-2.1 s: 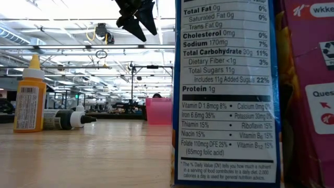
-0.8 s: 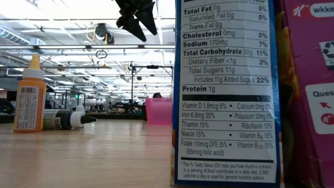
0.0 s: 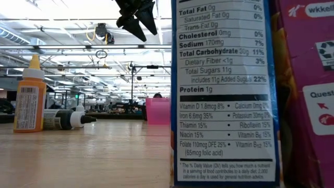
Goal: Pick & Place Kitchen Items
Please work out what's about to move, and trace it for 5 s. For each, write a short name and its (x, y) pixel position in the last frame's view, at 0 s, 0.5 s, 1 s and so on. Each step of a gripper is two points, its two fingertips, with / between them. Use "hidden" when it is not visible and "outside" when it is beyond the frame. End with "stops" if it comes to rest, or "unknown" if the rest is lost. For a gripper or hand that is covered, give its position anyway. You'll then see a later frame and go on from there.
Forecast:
blue Frosted Flakes cereal box: (224, 87) (211, 86) (225, 86) stops
magenta Raisin Bran cereal box: (313, 89) (306, 86) (315, 89) stops
robot's left gripper: (146, 41)/(156, 35) (146, 41)/(156, 35) (146, 41)/(156, 35) (146, 41)/(156, 35) (147, 40)/(157, 34) (148, 40)/(157, 34) (148, 43)/(157, 38) (148, 47)/(156, 43) stops
robot's right gripper: outside/(303, 51) (328, 35)/(326, 37) outside outside outside outside outside outside outside outside outside

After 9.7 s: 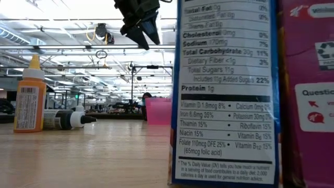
blue Frosted Flakes cereal box: (226, 86) (226, 86) (223, 86) (210, 86) stops
magenta Raisin Bran cereal box: (313, 89) (313, 89) (312, 89) (306, 89) stops
robot's left gripper: (149, 50)/(158, 45) (151, 50)/(161, 44) (151, 50)/(161, 44) (151, 50)/(161, 44) (151, 50)/(161, 44) (151, 50)/(161, 43) (152, 48)/(163, 41) (154, 47)/(165, 39) stops
robot's right gripper: outside outside outside outside (256, 45)/(261, 51) (218, 53)/(225, 55) (190, 66)/(196, 69) (193, 71)/(199, 74) (190, 78)/(196, 81) (189, 89)/(196, 91) (189, 91)/(199, 94)

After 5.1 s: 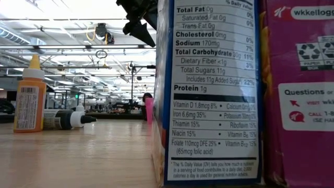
blue Frosted Flakes cereal box: (208, 86) (208, 86) (208, 86) (208, 86) (208, 86) (208, 86) (208, 86) (205, 86) (189, 85) (168, 82) (155, 80)
magenta Raisin Bran cereal box: (304, 89) (304, 89) (304, 89) (304, 89) (304, 89) (304, 89) (304, 89) (303, 89) (295, 87) (279, 83) (250, 80)
robot's left gripper: (155, 46)/(166, 37) (155, 46)/(166, 37) (154, 46)/(164, 37) (154, 44)/(164, 34) (154, 43)/(164, 33) (154, 42)/(165, 30) (154, 39)/(166, 25) stops
robot's right gripper: (189, 91)/(199, 94) (184, 78)/(195, 84) (184, 55)/(193, 63) outside/(206, 19) outside outside/(278, 16) (303, 14)/(256, 37) (286, 13)/(242, 40) (280, 31)/(238, 54) (254, 47)/(241, 55) (255, 54)/(255, 55)

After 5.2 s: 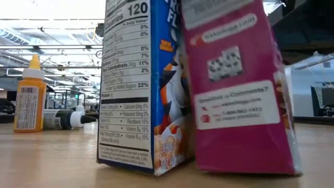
magenta Raisin Bran cereal box: (238, 78) (222, 50) (190, 47) (179, 53) hidden hidden hidden hidden hidden hidden hidden
robot's left gripper: (154, 38)/(166, 24) (155, 38)/(167, 24) (154, 38)/(167, 24) (154, 38)/(165, 26) (154, 39)/(164, 28) (153, 39)/(164, 28) (153, 39)/(163, 28) (153, 39)/(162, 30) (141, 46)/(148, 39) (142, 46)/(149, 38) (146, 44)/(153, 36)
robot's right gripper: (257, 54)/(257, 54) (239, 36)/(239, 36) (200, 39)/(200, 39) (194, 45)/(194, 45) (184, 60)/(184, 60) (179, 78)/(179, 78) (177, 80)/(179, 81) (170, 68)/(176, 71) (181, 47)/(183, 54) (277, 33)/(267, 53) outside

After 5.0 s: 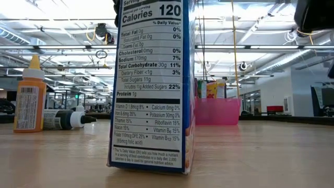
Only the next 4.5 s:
robot's left gripper: (146, 44)/(153, 36) (146, 44)/(153, 36) (146, 43)/(153, 36) (146, 44)/(153, 36) (146, 44)/(153, 36) (146, 43)/(154, 36) (145, 43)/(155, 36) (149, 41)/(161, 32) (149, 41)/(163, 31) (151, 40)/(165, 29)
robot's right gripper: outside outside outside outside outside (266, 74)/(268, 78) (205, 51)/(207, 54) (197, 53)/(199, 56) (189, 52)/(190, 55) (176, 67)/(177, 69)

